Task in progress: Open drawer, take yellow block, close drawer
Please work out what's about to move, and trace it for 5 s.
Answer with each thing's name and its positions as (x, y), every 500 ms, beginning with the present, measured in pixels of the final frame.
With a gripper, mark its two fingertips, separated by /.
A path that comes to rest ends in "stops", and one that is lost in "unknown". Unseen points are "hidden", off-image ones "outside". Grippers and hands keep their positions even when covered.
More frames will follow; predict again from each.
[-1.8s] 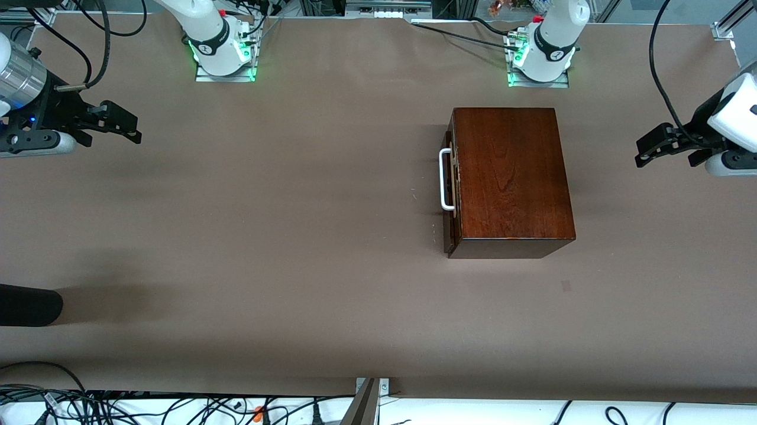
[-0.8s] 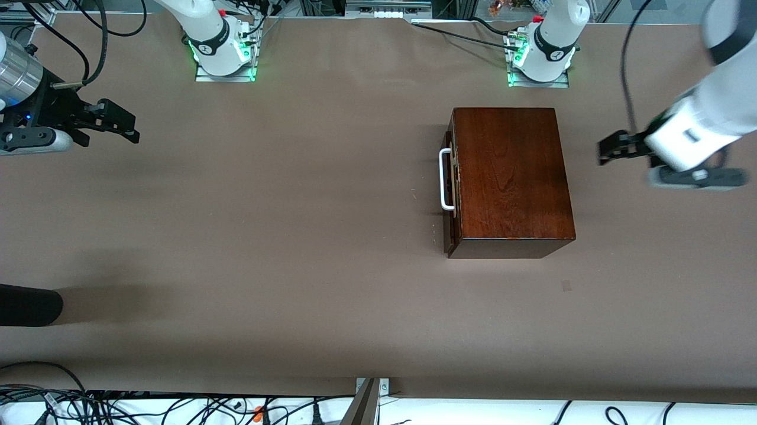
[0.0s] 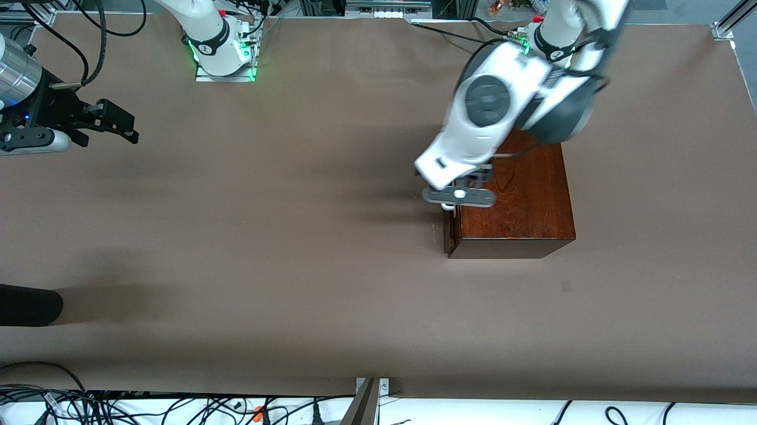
yellow block: hidden hidden hidden hidden hidden hidden (445, 164) (440, 164) (436, 164) (428, 164) (422, 164)
wooden drawer with white handle: (504, 181) (504, 181) (504, 181) (504, 181) (499, 181) (487, 181) (477, 181) (472, 181) (468, 181) (460, 181) (454, 181)
robot's left gripper: (430, 177)/(468, 181) (411, 176)/(447, 177) (417, 174)/(451, 176) (415, 174)/(447, 176) (411, 178)/(442, 180) (394, 178)/(426, 180) (378, 177)/(410, 180) (376, 176)/(407, 180) (376, 176)/(407, 180) (366, 175)/(397, 178) (361, 175)/(393, 179)

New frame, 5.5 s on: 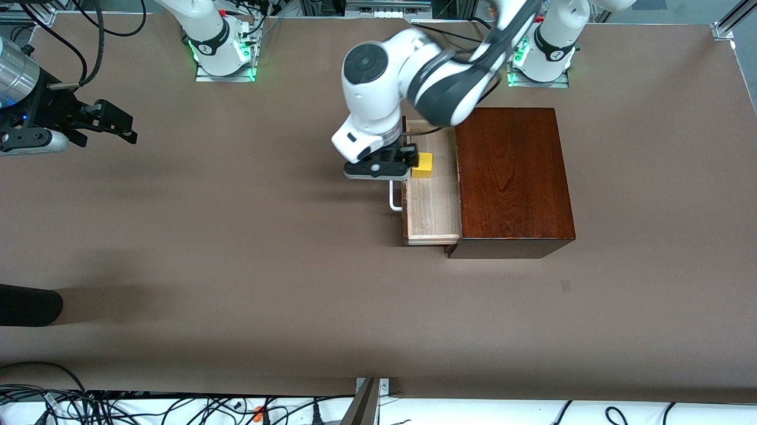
robot's left gripper: (369, 170)/(406, 171) (454, 181)/(498, 178) (532, 186)/(581, 190) (614, 169)/(663, 176) (614, 160)/(662, 167) (625, 155)/(673, 160) stops
robot's right gripper: (87, 142)/(133, 140) (87, 142)/(133, 140) (87, 142)/(133, 140) (98, 154)/(143, 150) (147, 145)/(194, 133) (286, 125)/(321, 97) (373, 153)/(390, 120) (416, 169)/(422, 138) (419, 173)/(423, 143) (419, 179)/(423, 150) (419, 180)/(421, 163)

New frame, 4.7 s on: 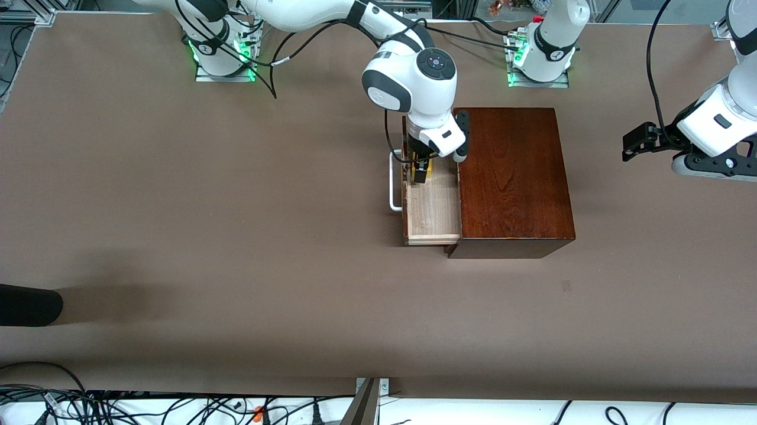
yellow block: (422, 164) (422, 170) (419, 155) (333, 153) (234, 173) (166, 187) (151, 194) (168, 196) (184, 196) (194, 203) (202, 212)
wooden drawer with white handle: (454, 181) (454, 181) (454, 181) (454, 181) (454, 181) (454, 181) (454, 181) (457, 181) (463, 181) (476, 181) (491, 181)
robot's left gripper: (625, 157)/(673, 161) (625, 156)/(672, 161) (623, 149)/(672, 155) (570, 132)/(613, 154) (474, 134)/(489, 172) (394, 144)/(391, 178) (385, 157)/(379, 188) (390, 159)/(384, 190) (401, 160)/(395, 191) (410, 159)/(405, 191) (434, 161)/(432, 194)
robot's right gripper: (419, 182)/(421, 157) (420, 180)/(422, 164) (416, 167)/(419, 148) (325, 162)/(338, 141) (221, 180)/(243, 159) (150, 194)/(175, 177) (135, 193)/(161, 182) (156, 198)/(180, 192) (172, 197)/(194, 193) (182, 201)/(202, 197) (194, 217)/(213, 214)

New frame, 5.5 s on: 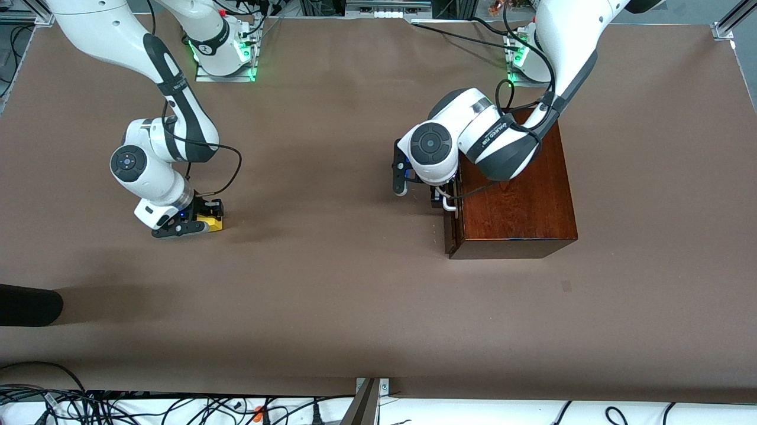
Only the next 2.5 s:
robot's left gripper: (440, 163)/(439, 196) (465, 152)/(475, 189) (539, 161)/(570, 195) (612, 175)/(658, 195) (628, 159)/(678, 164) (631, 159)/(680, 163)
robot's right gripper: (199, 221)/(217, 218) (184, 225)/(216, 220) (145, 189)/(184, 185) (115, 152)/(159, 148) (96, 145)/(140, 142) (86, 147)/(133, 143)

